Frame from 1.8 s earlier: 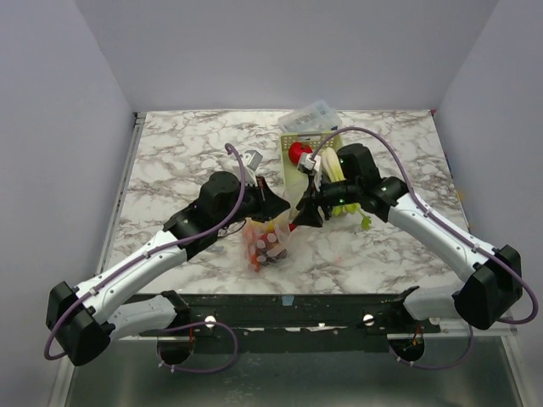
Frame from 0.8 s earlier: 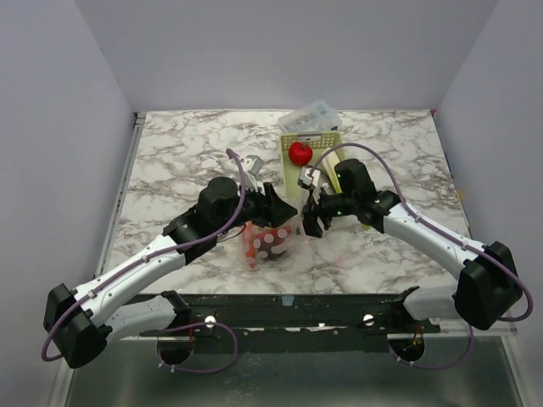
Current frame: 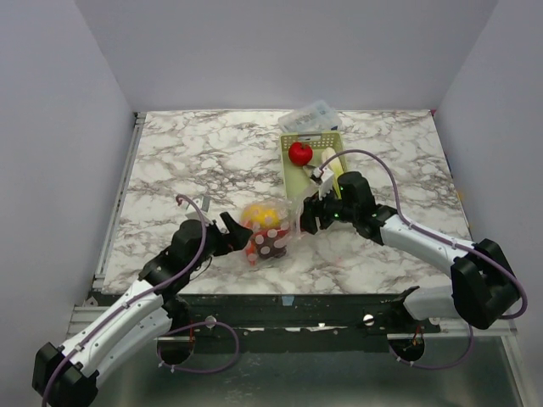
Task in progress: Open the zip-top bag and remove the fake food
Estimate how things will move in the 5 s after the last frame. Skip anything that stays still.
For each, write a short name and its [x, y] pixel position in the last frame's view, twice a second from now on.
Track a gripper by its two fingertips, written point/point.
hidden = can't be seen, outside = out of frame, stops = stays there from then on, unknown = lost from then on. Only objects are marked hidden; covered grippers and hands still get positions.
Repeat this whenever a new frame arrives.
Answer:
clear zip-top bag: [275, 231] [276, 229] [276, 228] [277, 230] [276, 232] [275, 234] [273, 234] [275, 235] [281, 235] [290, 234] [294, 232]
red chili pepper: [279, 231] [279, 231] [279, 231] [279, 232] [277, 233] [276, 234] [274, 234] [277, 234] [285, 232] [302, 215] [320, 204]
robot's left gripper: [229, 235]/[250, 231] [239, 244]/[259, 242] [250, 249]/[255, 249] [248, 251]/[248, 251] stops
robot's right gripper: [295, 223]/[306, 213] [297, 221]/[309, 211] [300, 221]/[312, 211] [302, 220]/[315, 210] [296, 234]/[303, 222] [294, 245]/[297, 232] [295, 242]/[299, 233] [299, 238]/[300, 236] [307, 231]/[307, 229] [328, 211]/[329, 209] [346, 204]/[348, 202]

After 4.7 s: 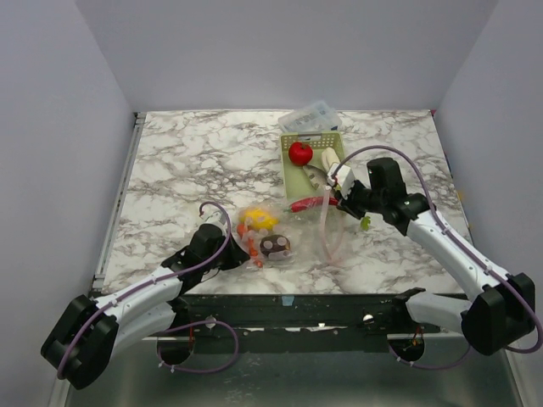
red chili pepper: [312, 203] [327, 205] [345, 209] [358, 208] [356, 196] [357, 196] [360, 201] [367, 191] [348, 166] [320, 170] [311, 165]
robot's right gripper: [338, 205]/[339, 203] [355, 206]/[356, 204] [373, 217]/[375, 215] [388, 219]/[390, 217] [384, 209]/[386, 208] [379, 196]/[381, 195] [386, 210]/[388, 208] [396, 205]/[398, 204] [371, 176]/[373, 175] [339, 183]/[341, 183] [329, 181]/[330, 180]

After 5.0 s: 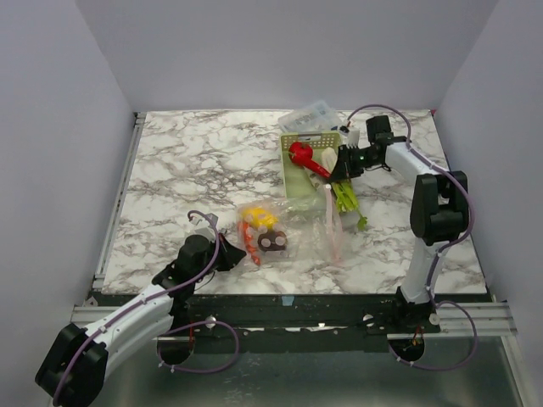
clear zip-top bag: [294, 229] [294, 229] [294, 229] [294, 229] [294, 229] [294, 228] [292, 226] [290, 224] stops
red chili pepper: [311, 165] [305, 176] [296, 182] stops
robot's left gripper: [245, 251]/[245, 251] [245, 252]/[245, 252] [245, 251]/[245, 251] [245, 251]/[245, 251] [245, 250]/[245, 250] [246, 248]/[246, 248] [248, 243]/[248, 243] [249, 238]/[249, 238] [254, 239]/[254, 239] [258, 242]/[258, 242] [252, 247]/[252, 247]
robot's right gripper: [328, 181]/[330, 181] [324, 186]/[327, 186] [326, 180]/[333, 178] [329, 186]/[340, 179] [336, 196]/[350, 186] [335, 207]/[344, 196] [346, 208]/[353, 197] [328, 231]/[330, 222] [301, 235]/[302, 228] [302, 229]/[307, 218] [308, 223]/[314, 216]

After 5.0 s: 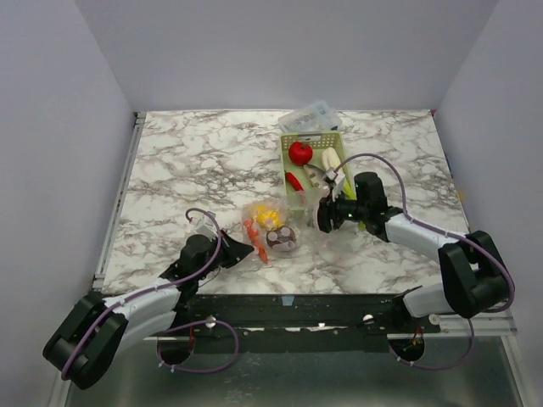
robot's left gripper: [252, 246]/[252, 246] [253, 253]/[253, 253] [261, 252]/[261, 252] [260, 251]/[260, 251] [245, 254]/[254, 252] [236, 249]/[252, 247] [266, 244]/[288, 248] [288, 232]/[312, 231] [289, 230]/[309, 231] [300, 228]/[313, 230] [303, 229]/[303, 229]
robot's right gripper: [308, 223]/[314, 215] [303, 229]/[308, 224] [297, 236]/[303, 229] stops

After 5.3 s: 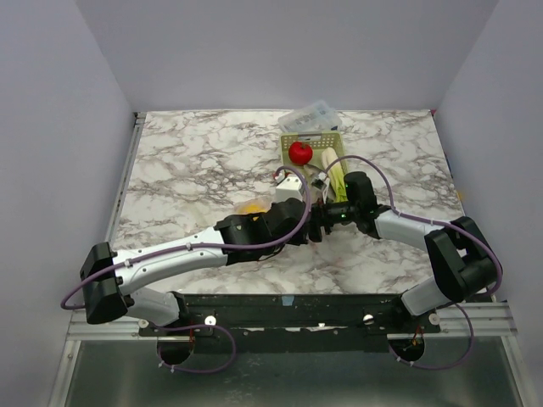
clear zip-top bag: [281, 224] [283, 232] [282, 235] [282, 237] [281, 238] [278, 237] [277, 237] [277, 237] [279, 236] [283, 234] [289, 229]
dark purple round fake food: hidden hidden hidden [271, 250] [269, 250] [266, 249] [267, 248] [272, 248] [279, 247] [289, 243] [299, 235]
yellow fake lemon: [255, 214] hidden hidden [257, 230] [255, 230] [253, 229] [255, 228] [259, 225] stops
orange fake carrot: hidden [250, 253] [250, 254] [250, 255] [249, 256] [248, 256] [249, 254] [253, 251] [253, 250] [253, 248] [254, 242]
robot's left gripper: [308, 227]/[308, 227] [325, 224]/[325, 224] [308, 233]/[330, 240] [246, 243]/[257, 243] [242, 261]/[248, 261] [243, 259]/[249, 259] [247, 256]/[252, 256] [253, 253]/[257, 252] [251, 253]/[254, 252] [247, 251]/[250, 250] [244, 250]/[247, 250]
robot's right gripper: [294, 237]/[299, 227] [294, 239]/[298, 230] [294, 241]/[298, 231] [294, 241]/[298, 232] [289, 248]/[293, 238] [281, 248]/[285, 238] [273, 248]/[279, 236] [270, 255]/[276, 241] [274, 252]/[279, 238] [287, 248]/[291, 230] [299, 242]/[299, 224]

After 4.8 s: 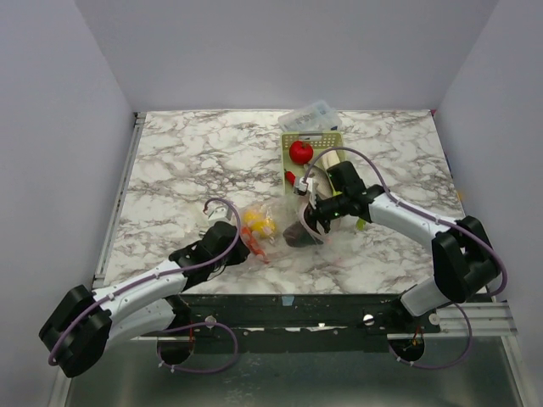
clear zip-top bag: [288, 231] [290, 227] [293, 224] [297, 224] [300, 225] stops
dark purple round fake food: [296, 236] [306, 233] [313, 232] [320, 227] [330, 217] [349, 208] [366, 198] [370, 184] [368, 168] [336, 156] [306, 165]
yellow fake lemon: [260, 223] [262, 221] [263, 220] [267, 220] stops
robot's left gripper: [245, 250]/[248, 249] [243, 251]/[245, 250] [243, 251]/[246, 250] [247, 247]/[250, 247] [241, 243]/[252, 242] [233, 239]/[255, 239] [232, 239]/[254, 239] [231, 240]/[253, 240] [230, 240]/[252, 241] stops
robot's right gripper: [296, 242]/[298, 224] [310, 238]/[309, 220] [315, 239]/[313, 220] [320, 240]/[317, 219] [329, 230]/[328, 208] [349, 216]/[353, 194] [366, 210]/[374, 191] [369, 197]/[382, 181] [367, 177]/[382, 165] [342, 161]/[354, 155] [301, 165]/[312, 157]

